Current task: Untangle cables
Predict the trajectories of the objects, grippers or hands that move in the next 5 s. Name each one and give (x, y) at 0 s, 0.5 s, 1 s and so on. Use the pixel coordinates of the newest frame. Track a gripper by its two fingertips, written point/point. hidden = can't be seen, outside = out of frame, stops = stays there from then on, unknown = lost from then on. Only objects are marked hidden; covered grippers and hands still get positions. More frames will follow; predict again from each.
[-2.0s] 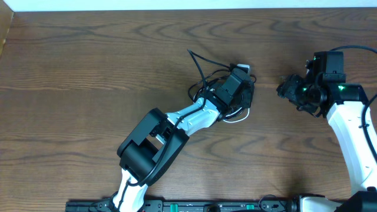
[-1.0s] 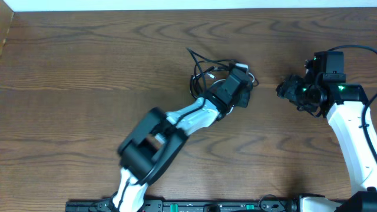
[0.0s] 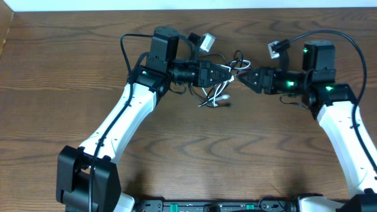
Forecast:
white cable: (223, 84) (219, 85) (215, 87) (204, 83) (204, 74) (196, 73) (179, 77) (193, 72) (201, 75) (210, 77) (225, 78)
black cable: (219, 81) (217, 81) (215, 81) (200, 70) (196, 62) (187, 69) (172, 74) (189, 69) (194, 71) (199, 74) (202, 78)
long black cable: (218, 81) (222, 82) (227, 83) (233, 84) (246, 86) (234, 93) (201, 94) (210, 93) (212, 97) (213, 100) (213, 105)
robot's left gripper: (230, 76)/(230, 76) (232, 79)/(233, 79) (225, 71)/(226, 71) (190, 52)/(191, 52) (178, 45)/(178, 45) (177, 45)/(177, 45) (185, 42)/(185, 42) (187, 37)/(187, 37) (202, 43)/(202, 42) (201, 44)/(202, 41) (197, 65)/(198, 64)
robot's right gripper: (239, 77)/(247, 77) (233, 68)/(241, 71) (244, 85)/(244, 85) (284, 100)/(284, 100) (317, 113)/(317, 113) (293, 101)/(301, 103) (261, 83)/(276, 81) (221, 80)/(234, 71) (202, 70)/(214, 63) (209, 69)/(209, 69) (254, 85)/(254, 85)

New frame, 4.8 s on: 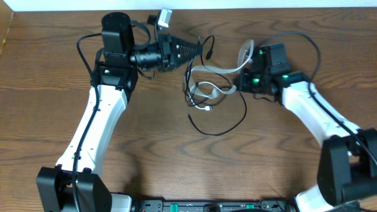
white cable: (216, 79) (239, 76) (263, 73) (285, 78) (315, 78) (329, 86) hidden (363, 46) (362, 36) (357, 29) (356, 60)
black cable: (203, 75) (200, 81) (198, 86) (198, 91) (203, 88) (209, 87) (203, 81) (197, 77) stops
long black cable: (214, 102) (211, 108) (207, 113) (206, 114) (206, 114) (208, 114) (212, 112) stops
robot's left gripper: (201, 52)/(201, 51) (187, 76)/(188, 76) (157, 78)/(158, 78) (139, 80)/(140, 79) (139, 79)/(140, 79) (137, 79)/(139, 79) (136, 79)/(137, 78) (137, 79)/(138, 78) (147, 80)/(148, 80) stops
robot's right gripper: (236, 82)/(236, 82) (272, 77)/(272, 77) (288, 66)/(288, 66) (328, 59)/(328, 59) outside outside outside outside outside outside outside

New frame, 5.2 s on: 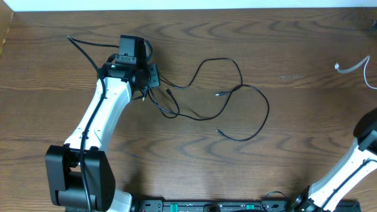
black cable: (198, 77) (206, 61) (198, 77) (198, 77) (197, 77) (219, 46) (260, 47) (256, 63) (239, 76) (230, 88) hidden
long black cable: (214, 111) (214, 101) (209, 107) (209, 107) (208, 107) (200, 115) (205, 114) (210, 121) (208, 119) stops
robot's left gripper: (150, 78)/(151, 78) (158, 51)/(159, 51) (157, 59)/(159, 59) (158, 61)/(159, 61) (152, 63)/(155, 62) (150, 69)/(160, 66) (162, 74)/(173, 72) (164, 73)/(175, 71) (163, 73)/(174, 71) stops
robot's right gripper: outside (317, 23)/(341, 28) (231, 54)/(248, 34) (198, 85)/(208, 67) (201, 83)/(201, 83) (233, 44)/(233, 44) (289, 19)/(289, 19) (255, 68)/(255, 68) (242, 77)/(242, 77) (229, 97)/(229, 97) (281, 51)/(281, 51)

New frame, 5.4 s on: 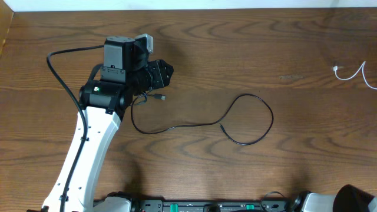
black cable: hidden (373, 107) (370, 108) (363, 107) (358, 105) stops
long black cable: (207, 118) (207, 118) (207, 118) (207, 118) (207, 118) (207, 118) (207, 118) (207, 119) (211, 109) (251, 71) (327, 31)
robot's left gripper: (161, 71)/(172, 69) (161, 71)/(172, 69) (161, 71)/(172, 69) (161, 70)/(172, 69) (141, 71)/(152, 69) (114, 79)/(125, 74) stops
robot's right gripper: outside outside outside outside (293, 52)/(311, 55) (214, 80)/(224, 67) (186, 133)/(185, 118) (189, 140)/(188, 127) (189, 111)/(189, 111) (253, 4)/(253, 4) outside

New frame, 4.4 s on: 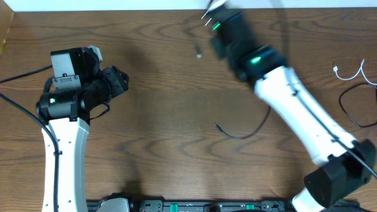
long black cable: (236, 79) (312, 39) (340, 48) (353, 64) (350, 59) stops
robot's left gripper: (115, 82)/(127, 76) (115, 81)/(126, 75) (115, 80)/(126, 74) (115, 80)/(126, 74) (114, 80)/(126, 74) (108, 87)/(134, 73) stops
robot's right gripper: (230, 25)/(230, 25) outside outside outside (350, 14)/outside (297, 24)/(333, 22) (299, 56)/(340, 51) (304, 39)/(347, 33) (303, 58)/(348, 50) (288, 103)/(327, 97) (281, 116)/(317, 110)

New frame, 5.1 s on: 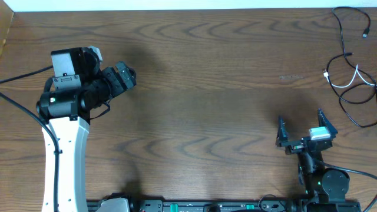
robot's left gripper: (109, 87)/(134, 73) (109, 87)/(134, 73) (109, 87)/(134, 73) (105, 87)/(132, 73) (94, 99)/(126, 92) (105, 109)/(137, 108) (109, 117)/(140, 117) stops
robot's right gripper: (280, 117)/(315, 111) (276, 121)/(309, 115) stops

